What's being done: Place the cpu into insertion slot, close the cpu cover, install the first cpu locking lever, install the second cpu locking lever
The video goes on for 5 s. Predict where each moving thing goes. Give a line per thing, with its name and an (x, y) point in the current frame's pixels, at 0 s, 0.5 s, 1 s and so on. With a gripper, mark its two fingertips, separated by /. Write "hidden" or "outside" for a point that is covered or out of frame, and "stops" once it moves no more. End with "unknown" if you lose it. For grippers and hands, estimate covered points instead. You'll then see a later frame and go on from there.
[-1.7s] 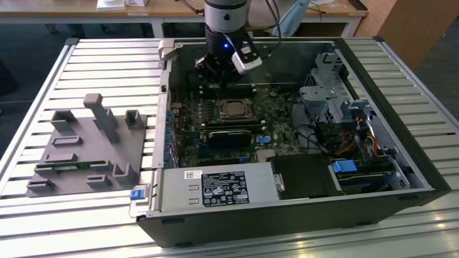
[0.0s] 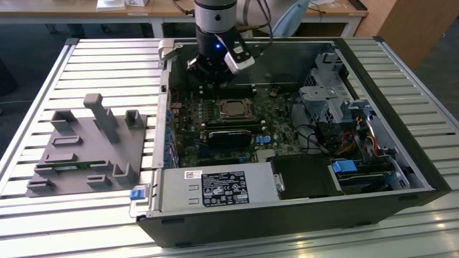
gripper: (217, 97)/(216, 97) (215, 97)/(215, 97) (213, 97)/(213, 97) (212, 97)/(212, 97) (211, 97)/(210, 97) (210, 95)/(210, 95) (210, 93)/(210, 93) (209, 92)/(209, 92) (209, 91)/(209, 91) (211, 90)/(211, 90) (214, 90)/(214, 90)

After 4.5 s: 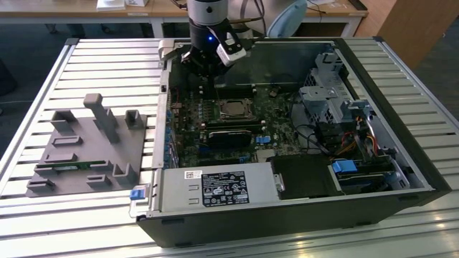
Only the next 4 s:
metal cpu locking lever: (217, 92) (218, 91) (221, 91) (224, 91) (228, 92) stops
gripper: (211, 90)/(211, 90) (214, 90)/(214, 90) (216, 90)/(216, 90) (218, 90)/(218, 90) (219, 90)/(219, 90) stops

